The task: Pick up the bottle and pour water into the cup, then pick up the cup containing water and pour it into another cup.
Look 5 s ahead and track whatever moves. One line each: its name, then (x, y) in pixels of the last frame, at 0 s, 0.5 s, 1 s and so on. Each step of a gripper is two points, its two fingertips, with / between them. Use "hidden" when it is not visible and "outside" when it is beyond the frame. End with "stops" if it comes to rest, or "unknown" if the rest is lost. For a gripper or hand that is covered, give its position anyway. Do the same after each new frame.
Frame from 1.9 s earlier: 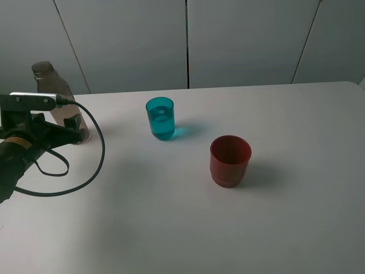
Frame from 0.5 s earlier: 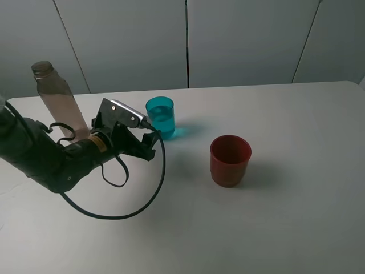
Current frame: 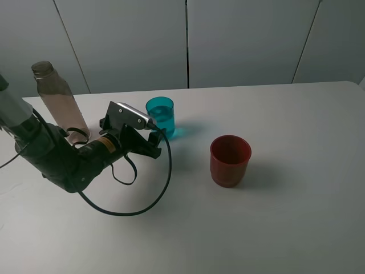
teal translucent cup: (161, 118) (161, 118) (160, 117) (159, 116) (159, 115) (161, 116) (161, 111) (161, 105) (163, 95) (167, 84) (170, 86)
black robot gripper: (165, 129)/(133, 116) (171, 127)/(140, 115) (175, 127)/(145, 114) (176, 119)/(146, 108) (179, 121)/(149, 109) (180, 121)/(152, 110) (180, 117)/(153, 107) (180, 111)/(152, 101) (182, 103)/(154, 91) (186, 95)/(157, 80) (188, 101)/(161, 81)

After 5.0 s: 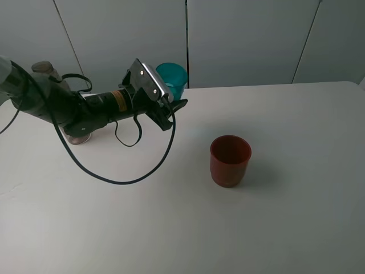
teal translucent cup: (170, 85) (175, 94) (178, 92) (187, 102) (193, 104) (199, 112) (200, 118) (204, 120) (204, 123) stops
black robot gripper: (188, 100)/(160, 80) (193, 113)/(167, 88) (196, 110)/(171, 84) (201, 123)/(180, 90) (204, 126)/(187, 91) (207, 134)/(194, 97) (207, 139)/(197, 102) (208, 141)/(201, 104) (206, 143)/(201, 106) stops

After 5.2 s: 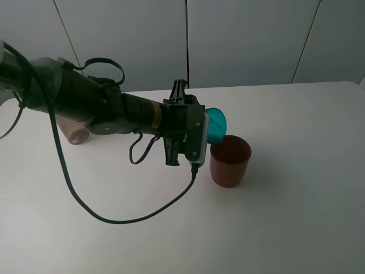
teal translucent cup: (205, 125) (203, 126) (203, 126) (206, 123) (208, 120) (205, 119) (205, 119) (205, 118) (207, 117) (210, 115) (213, 114)
black robot gripper: (205, 144)/(204, 107) (203, 145)/(203, 108) (203, 145)/(203, 108) (205, 143)/(207, 106) (205, 140)/(209, 104) (202, 139)/(208, 102) (201, 138)/(207, 102) (200, 138)/(208, 102) (201, 136)/(211, 101) (202, 134)/(214, 100) (204, 132)/(218, 99)

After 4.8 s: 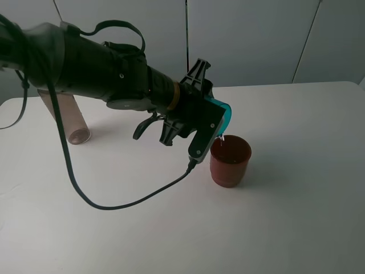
teal translucent cup: (210, 114) (217, 112) (218, 112) (219, 112) (220, 111) (223, 111) (215, 96) (191, 67) (173, 64) (164, 82) (161, 97)
black robot gripper: (202, 133)/(216, 99) (206, 131)/(222, 98) (206, 130)/(224, 99) (206, 129)/(225, 99) (205, 128)/(227, 98) (209, 128)/(228, 97) (211, 115)/(215, 84) (199, 87)/(182, 60) (188, 79)/(161, 61) (181, 91)/(152, 79) (177, 103)/(149, 93)

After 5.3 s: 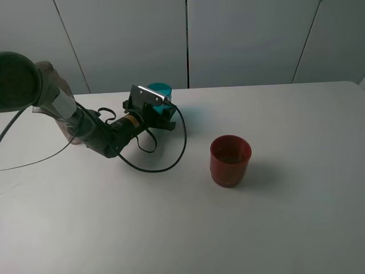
black robot gripper: (176, 107)/(148, 98) (175, 107)/(146, 98) (173, 108)/(144, 98) (171, 108)/(141, 99) (167, 108)/(135, 98) (144, 91)/(109, 79) (123, 70)/(86, 54) outside outside outside outside

